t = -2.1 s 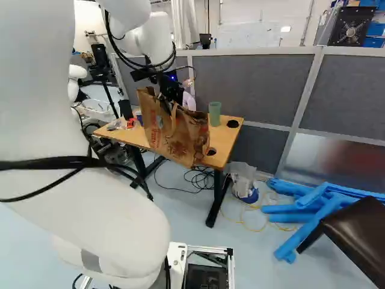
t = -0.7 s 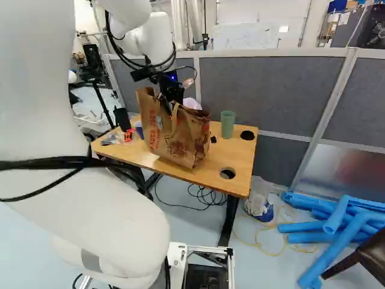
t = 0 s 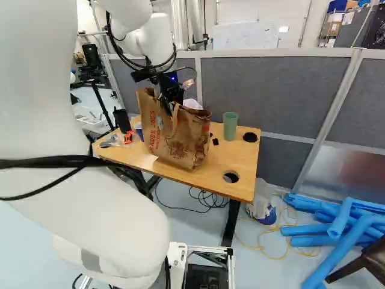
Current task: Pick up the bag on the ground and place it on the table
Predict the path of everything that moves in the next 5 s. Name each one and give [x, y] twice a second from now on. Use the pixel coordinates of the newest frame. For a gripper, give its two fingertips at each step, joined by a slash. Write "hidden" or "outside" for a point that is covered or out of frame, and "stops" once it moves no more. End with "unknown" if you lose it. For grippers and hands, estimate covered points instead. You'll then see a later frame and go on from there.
black gripper with orange fingertips: [172, 119]/[175, 117] [173, 125]/[176, 123] [168, 129]/[184, 120] [163, 131]/[190, 116] [162, 124]/[189, 108] [161, 116]/[188, 100] [161, 112]/[188, 95] stops

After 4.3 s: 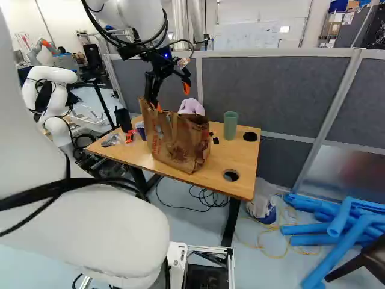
brown paper grocery bag: [177, 137] [181, 133] [185, 129] [189, 124] [193, 120] stops
black gripper with orange fingertips: [161, 112]/[188, 95] [161, 112]/[188, 95] [161, 112]/[188, 95] [161, 112]/[188, 95] [161, 112]/[188, 95] [161, 112]/[188, 96] [162, 115]/[190, 98] [164, 118]/[192, 102] [166, 119]/[193, 106] [167, 119]/[194, 111] [169, 119]/[196, 116]

